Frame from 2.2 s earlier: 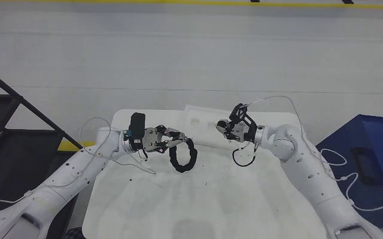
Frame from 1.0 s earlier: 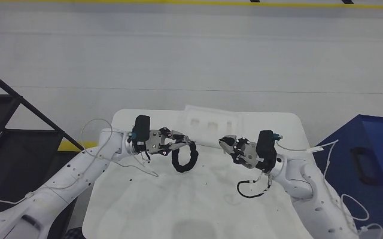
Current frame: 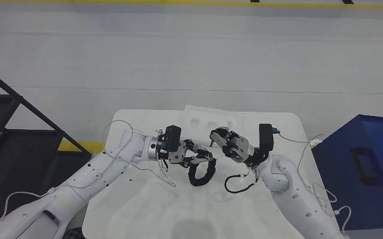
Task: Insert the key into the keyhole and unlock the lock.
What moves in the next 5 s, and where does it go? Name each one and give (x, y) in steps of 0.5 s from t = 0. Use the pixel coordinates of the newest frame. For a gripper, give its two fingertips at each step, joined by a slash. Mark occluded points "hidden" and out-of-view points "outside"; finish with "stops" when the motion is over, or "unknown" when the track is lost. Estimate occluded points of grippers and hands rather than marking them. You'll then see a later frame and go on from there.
black chain lock: (202, 169) (202, 166) (201, 163) (203, 166) (203, 165) (200, 160) (197, 155) (196, 151) (198, 150) stops
robot's left gripper: (210, 155)/(210, 157) (210, 150)/(210, 152) (209, 148)/(209, 149) (211, 151)/(211, 153) (210, 149)/(210, 150) (207, 146)/(207, 147) (201, 136)/(201, 137) (198, 137)/(198, 139) (199, 135)/(199, 137) (205, 136)/(205, 137) (204, 135)/(205, 136)
robot's right gripper: (210, 133)/(210, 133) (207, 135)/(207, 134) (209, 134)/(209, 134) (201, 135)/(202, 135) (207, 134)/(207, 133) (208, 137)/(208, 137) (210, 140)/(210, 139) (217, 142)/(217, 142) (219, 140)/(219, 139) (215, 139)/(215, 139) (217, 136)/(217, 136)

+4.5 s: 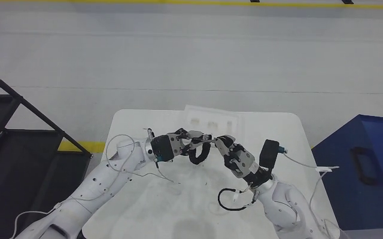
small metal key: (214, 141) (214, 140) (215, 139) (214, 138) (214, 137) (212, 137) (210, 136) (208, 135) (208, 133) (208, 131) (214, 133)
robot's right gripper: (215, 139)/(215, 139) (217, 136)/(217, 136) (216, 136)/(216, 136) (215, 135)/(216, 135) (213, 136)/(214, 136) (212, 136)/(212, 135) (207, 135)/(207, 135) (204, 135)/(205, 134) (201, 136)/(212, 127) (201, 147)/(221, 122) (211, 171)/(227, 136)

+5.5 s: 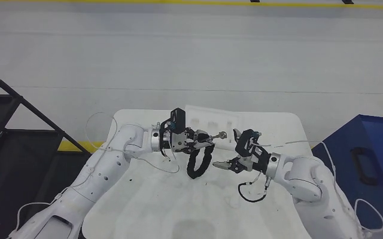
black chain lock: (200, 157) (202, 157) (201, 157) (200, 158) (200, 158) (200, 160) (201, 160) (202, 160) (203, 162) (201, 165) (200, 168)
small metal key: (220, 136) (222, 135) (220, 133) (218, 134) (218, 138) (220, 141) (220, 143) (220, 143) (218, 143) (217, 150) (217, 162)
robot's left gripper: (210, 139)/(210, 141) (212, 140)/(212, 141) (211, 138)/(211, 139) (212, 139)/(213, 140) (211, 141)/(211, 142) (213, 144)/(213, 145) (213, 146)/(213, 147) (214, 146)/(214, 147) (214, 145)/(214, 146) (207, 149)/(207, 150) (207, 137)/(209, 165)
robot's right gripper: (213, 167)/(230, 133) (210, 166)/(226, 126) (208, 166)/(222, 126) (205, 169)/(216, 128) (218, 169)/(222, 126) (218, 157)/(219, 134) (217, 146)/(217, 145) (213, 142)/(213, 141) (215, 138)/(216, 135) (218, 159)/(233, 126) (220, 162)/(228, 126)

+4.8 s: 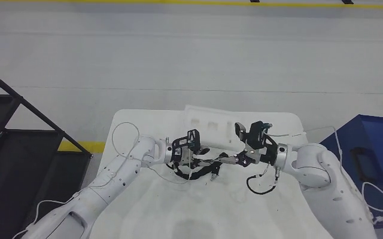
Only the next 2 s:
small metal key: (218, 160) (217, 165) (216, 170) stops
robot's left gripper: (209, 149)/(211, 166) (199, 106)/(202, 141) (186, 70)/(192, 107) (183, 72)/(184, 110) (183, 72)/(184, 110)
robot's right gripper: (220, 163)/(232, 127) (224, 150)/(230, 114) (229, 126)/(238, 92) (228, 123)/(237, 88) (228, 123)/(237, 88)

